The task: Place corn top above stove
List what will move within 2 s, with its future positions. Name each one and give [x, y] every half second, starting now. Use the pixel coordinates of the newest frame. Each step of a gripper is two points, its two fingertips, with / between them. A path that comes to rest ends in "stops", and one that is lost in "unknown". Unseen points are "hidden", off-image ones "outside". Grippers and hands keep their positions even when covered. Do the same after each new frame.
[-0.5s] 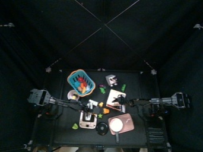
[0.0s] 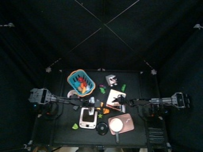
left gripper: [103, 112]/[103, 110] [102, 106]/[102, 104] [102, 104]/[102, 103] [102, 106]/[101, 97] [102, 107]/[100, 94]

